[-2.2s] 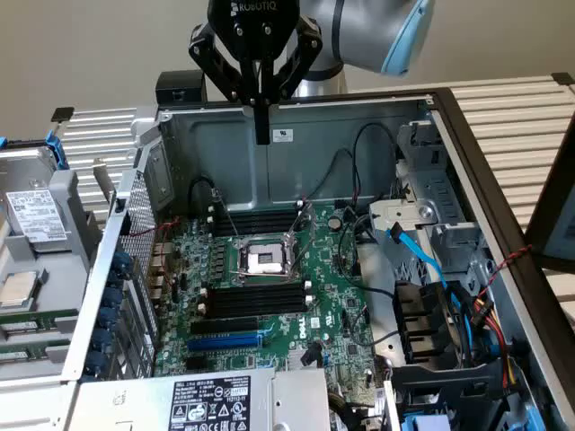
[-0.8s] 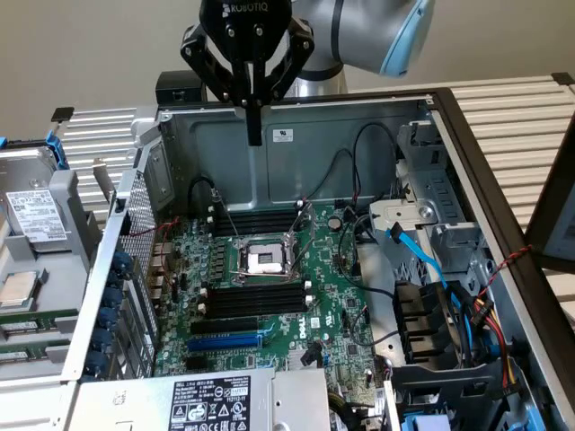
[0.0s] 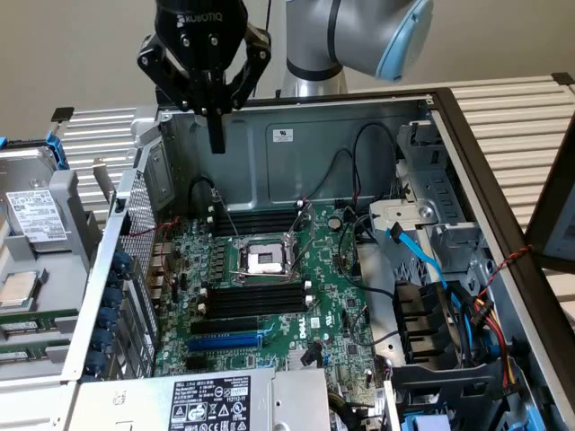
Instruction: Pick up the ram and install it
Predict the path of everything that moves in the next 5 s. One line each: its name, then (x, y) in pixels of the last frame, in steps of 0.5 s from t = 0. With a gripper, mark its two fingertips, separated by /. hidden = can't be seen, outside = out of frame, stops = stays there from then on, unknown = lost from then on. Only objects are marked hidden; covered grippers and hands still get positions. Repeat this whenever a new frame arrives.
black Robotiq gripper: (215, 153)/(222, 153) (194, 156)/(201, 156) (174, 159)/(181, 158) (154, 162)/(160, 161) (136, 164)/(143, 163) (117, 166)/(124, 165) (97, 170)/(103, 168) (79, 174)/(85, 172) (61, 179)/(68, 177) (44, 186)/(50, 184) (25, 193)/(32, 191)

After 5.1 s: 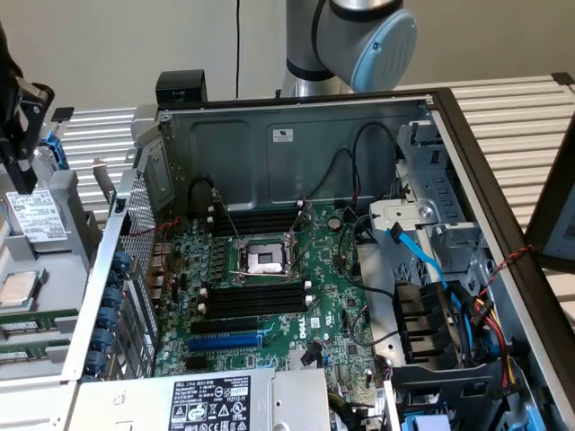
black Robotiq gripper: (22, 194)/(29, 192) (19, 194)/(26, 192) (17, 194)/(24, 193) (14, 195)/(21, 193) (12, 195)/(20, 193) (12, 195)/(19, 193) (13, 198)/(20, 196) (16, 202)/(22, 199) (16, 207)/(23, 204) (14, 214)/(21, 210) (9, 218)/(16, 213)

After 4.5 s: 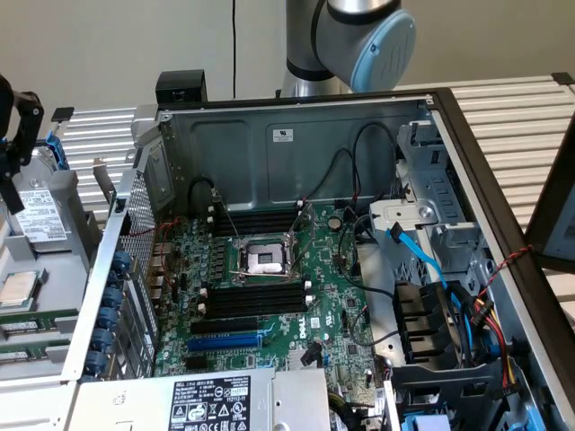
black Robotiq gripper: (14, 214)/(21, 210) (9, 218)/(16, 213) (4, 222)/(13, 216) (0, 226)/(12, 217) (0, 230)/(11, 220) (0, 234)/(11, 223) (0, 238)/(11, 225) (0, 242)/(11, 229) (0, 246)/(11, 232) (0, 249)/(11, 235) (0, 252)/(11, 238)

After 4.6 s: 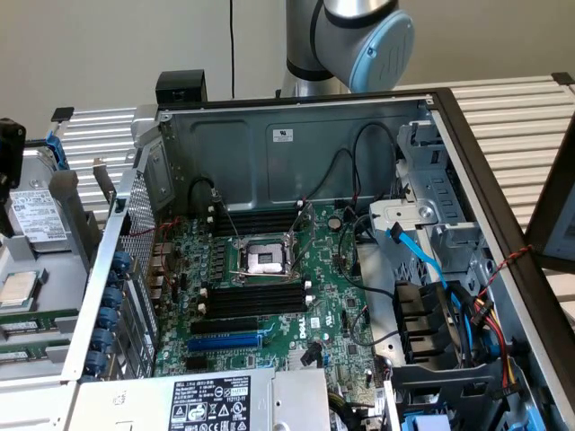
black Robotiq gripper: (0, 250)/(11, 236) (0, 252)/(11, 239) (0, 254)/(11, 241) (0, 256)/(11, 243) (1, 258)/(12, 245) (2, 260)/(12, 248) (4, 264)/(12, 251) (5, 266)/(13, 253) (5, 268)/(13, 255) (4, 274)/(12, 261) (3, 281)/(11, 268)

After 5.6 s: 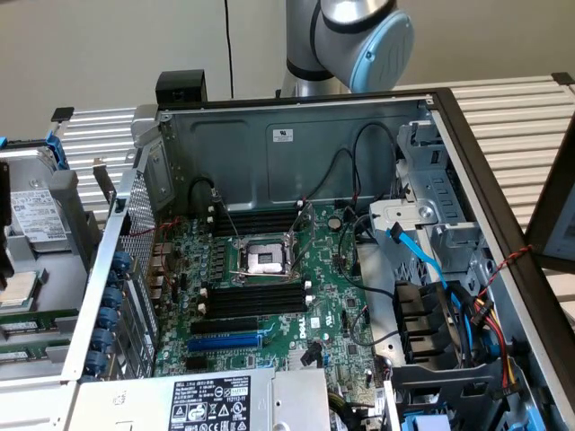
black Robotiq gripper: (1, 289)/(9, 276) (2, 304)/(9, 290) (4, 315)/(11, 301) (7, 322)/(13, 308) (10, 332)/(16, 317) (14, 340)/(20, 324) (23, 346)/(29, 330) (26, 347)/(31, 331) stops

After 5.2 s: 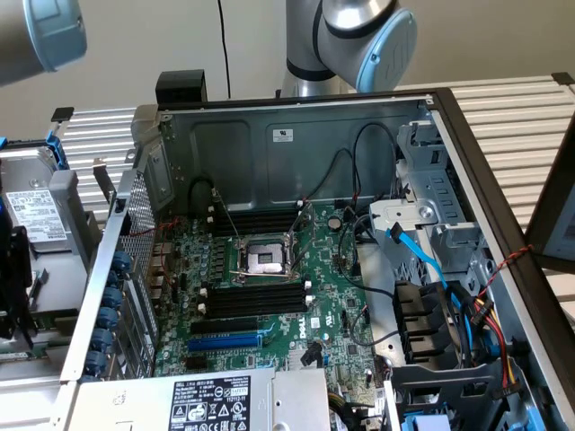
black Robotiq gripper: (27, 351)/(32, 335) (30, 354)/(36, 338) (33, 357)/(39, 341) (35, 357)/(40, 341) (35, 357)/(40, 341) (35, 357)/(40, 342) (36, 356)/(39, 345) (37, 355)/(39, 348) stops

